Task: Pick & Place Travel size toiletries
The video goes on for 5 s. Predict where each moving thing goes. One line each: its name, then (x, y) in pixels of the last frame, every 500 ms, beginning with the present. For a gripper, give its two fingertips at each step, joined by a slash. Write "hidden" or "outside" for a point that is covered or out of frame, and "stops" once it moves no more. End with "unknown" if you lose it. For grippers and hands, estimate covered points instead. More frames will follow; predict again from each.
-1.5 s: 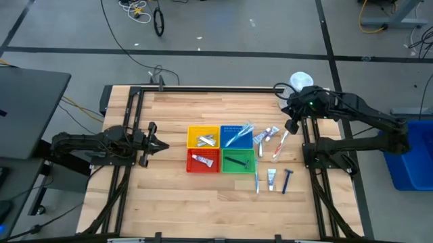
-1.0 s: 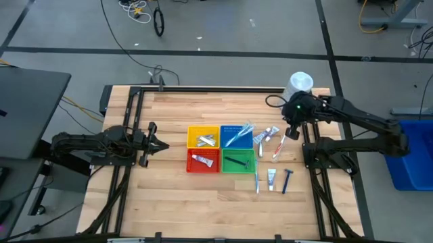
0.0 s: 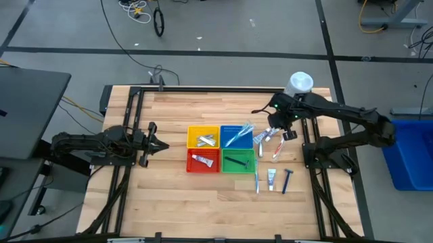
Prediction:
robot's right gripper: (276, 125)/(275, 124) (273, 127)/(270, 122) (272, 129)/(268, 121) (273, 129)/(269, 122) (271, 131)/(267, 124) (270, 132)/(266, 125) (270, 134)/(266, 128) (269, 132)/(267, 129) (269, 132)/(268, 130) (270, 132)/(269, 129) (274, 127)/(272, 125)

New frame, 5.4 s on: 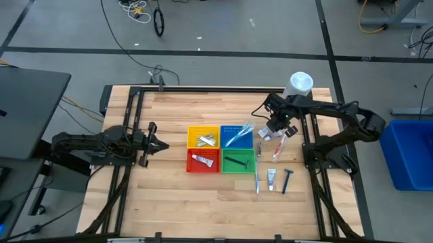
white toothpaste tube: (267, 131) (269, 134) (264, 136) (258, 138) (248, 136) (242, 137) (238, 136) (233, 140) (227, 142) (220, 144) (214, 149)
robot's right gripper: (276, 125)/(274, 123) (277, 129)/(275, 127) (274, 133)/(272, 131) (267, 137)/(265, 134) (254, 137)/(252, 134) (246, 140)/(245, 136) (240, 140)/(239, 137) (235, 143)/(234, 140) (227, 143)/(226, 140) (221, 142)/(220, 139) (218, 154)/(216, 151)

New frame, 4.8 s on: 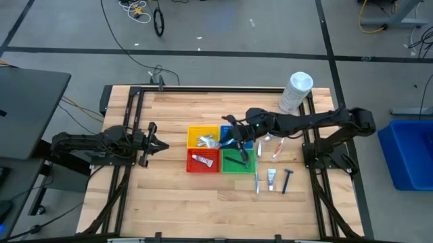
white toothpaste tube: (216, 144) (212, 157) (206, 161) (200, 158) (197, 158) (198, 160) (198, 161) (200, 166) (202, 169) stops
robot's right gripper: (219, 148)/(218, 145) (217, 161)/(216, 158) (213, 163)/(212, 159) (209, 162)/(208, 159) (207, 159)/(207, 156) (208, 162)/(208, 159) (209, 163)/(208, 160) (209, 163)/(208, 160) (210, 165)/(209, 159) (209, 164)/(208, 159) (208, 161)/(207, 159)

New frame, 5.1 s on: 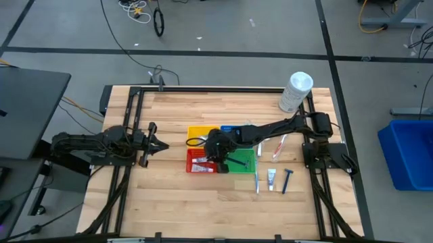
robot's right gripper: (208, 161)/(208, 159) (207, 158)/(207, 157) (208, 155)/(208, 154) (220, 148)/(220, 148) (236, 146)/(236, 146) (246, 152)/(246, 152) (250, 162)/(250, 162) (253, 177)/(253, 177) (254, 184)/(254, 184) (258, 183)/(258, 183) (258, 187)/(256, 186)

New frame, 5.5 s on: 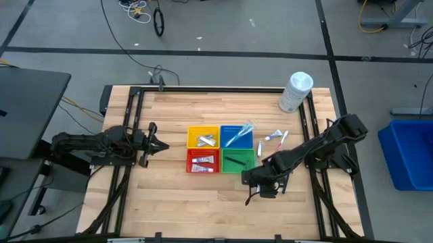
wrapped light blue toothbrush: (256, 175) (256, 175) (256, 175) (257, 175) (257, 175) (258, 174) (258, 174) (263, 173) (265, 171) (270, 168) (271, 163)
robot's right gripper: (261, 187)/(254, 186) (262, 186)/(252, 185) (262, 185)/(253, 184) (261, 185)/(255, 184) (260, 184)/(257, 184) (260, 184)/(259, 184) (260, 184)/(259, 184) (266, 184)/(264, 184) (267, 183)/(265, 183) (271, 181)/(270, 180) (271, 173)/(270, 172)

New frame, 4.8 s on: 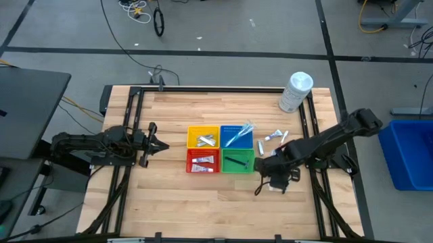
wrapped light blue toothbrush: (272, 165) (269, 161) (264, 156) (258, 147) (253, 139) (247, 135) (243, 132) stops
robot's right gripper: (271, 177)/(270, 177) (270, 169)/(269, 168) (261, 166)/(260, 165) (252, 155)/(251, 153) (247, 145)/(246, 143) (242, 140)/(242, 139) (238, 136)/(238, 134) (237, 135)/(236, 134) (237, 137)/(236, 136) (237, 131)/(236, 130) (236, 133)/(235, 132)

